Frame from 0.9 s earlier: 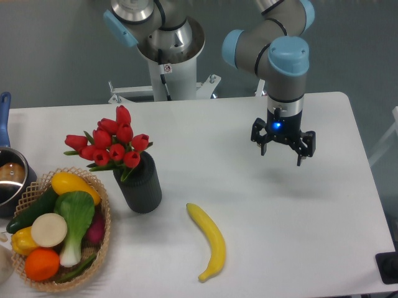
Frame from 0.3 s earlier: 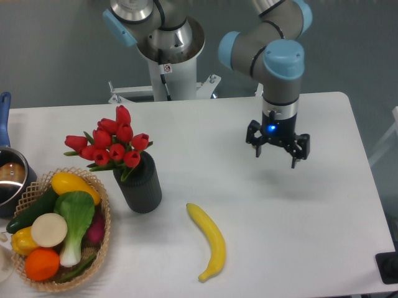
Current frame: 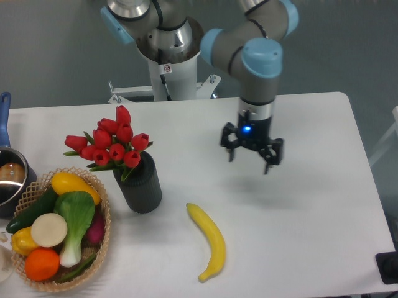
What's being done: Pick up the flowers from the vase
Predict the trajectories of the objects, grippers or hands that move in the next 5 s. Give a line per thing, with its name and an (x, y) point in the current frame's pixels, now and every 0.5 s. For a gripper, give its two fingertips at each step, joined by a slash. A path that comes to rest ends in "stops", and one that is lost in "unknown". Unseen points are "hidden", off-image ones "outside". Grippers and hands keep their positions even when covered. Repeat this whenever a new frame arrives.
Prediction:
red tulip bouquet: (114, 149) (114, 149) (114, 149) (113, 149) (113, 149) (115, 143) (124, 129) (141, 110) (157, 92) (224, 111) (271, 150)
gripper: (267, 170)/(234, 159) (208, 163)/(178, 148) (174, 153)/(147, 135) (147, 165)/(119, 142) (132, 168)/(118, 155) (128, 155)/(128, 155) (131, 146)/(131, 146) (126, 129)/(126, 129) (136, 106)/(136, 106) (243, 129)/(243, 129) (305, 160)/(305, 160)

